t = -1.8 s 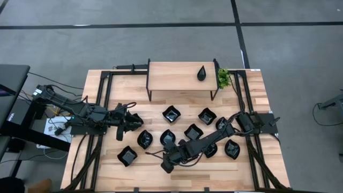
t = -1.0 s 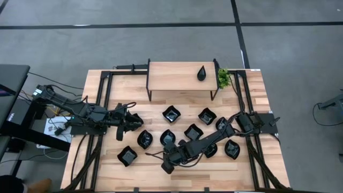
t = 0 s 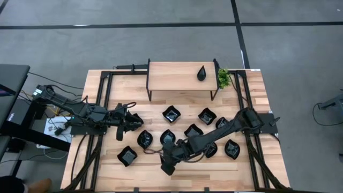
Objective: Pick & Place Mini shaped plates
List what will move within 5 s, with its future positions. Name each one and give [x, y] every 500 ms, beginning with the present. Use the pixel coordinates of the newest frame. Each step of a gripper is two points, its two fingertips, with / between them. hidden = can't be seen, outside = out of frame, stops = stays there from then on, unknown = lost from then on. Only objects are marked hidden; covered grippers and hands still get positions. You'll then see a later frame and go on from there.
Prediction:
black teardrop dish: hidden [169, 133] [189, 96] [200, 75] stops
robot's right gripper: [166, 160]/[166, 160] [169, 136]/[169, 136] [190, 96]/[190, 96] [207, 69]/[207, 69] stops

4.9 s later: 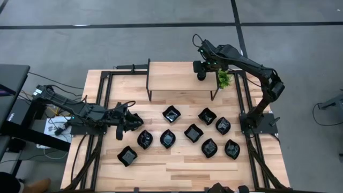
robot's right gripper: [204, 69]/[204, 69] [204, 69]/[205, 69] [206, 74]/[206, 74] [211, 88]/[211, 88] [218, 115]/[218, 115] [218, 140]/[218, 140] [217, 145]/[217, 145] [230, 146]/[230, 146] [234, 158]/[236, 158] [236, 160]/[237, 159] [236, 160]/[239, 160]

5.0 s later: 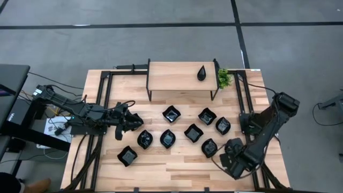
robot's right gripper: [236, 160]/[239, 160] [238, 157]/[240, 157] [238, 148]/[241, 147] [237, 144]/[239, 143] [233, 144]/[238, 142] [234, 147]/[239, 146] [233, 148]/[237, 147] [234, 149]/[237, 148] [234, 149]/[236, 148] [232, 148]/[235, 148] [231, 149]/[235, 147]

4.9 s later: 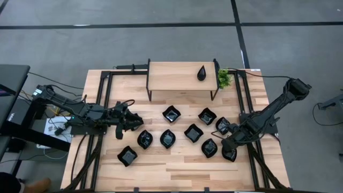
black leaf-shaped dish: [229, 152] [228, 153] [228, 153] [228, 153] [228, 153] [228, 153] [227, 154] [225, 153] [225, 151] [228, 149] [219, 148]
robot's right gripper: [231, 149]/[235, 147] [229, 152]/[233, 150] [230, 152]/[234, 151] [229, 152]/[233, 150] [230, 152]/[232, 150] [229, 152]/[232, 150] [231, 151]/[233, 150] [231, 150]/[232, 150] [231, 150]/[231, 150] [235, 146]/[235, 146] [229, 147]/[229, 147]

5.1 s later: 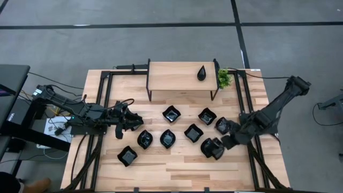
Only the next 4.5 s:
black leaf-shaped dish: [217, 148] [198, 130] [192, 112] [187, 96] [184, 81] [184, 74] stops
robot's right gripper: [223, 146]/[223, 146] [205, 128]/[205, 128] [197, 111]/[197, 111] [193, 90]/[193, 90] [188, 75]/[188, 75] [190, 71]/[190, 71] stops

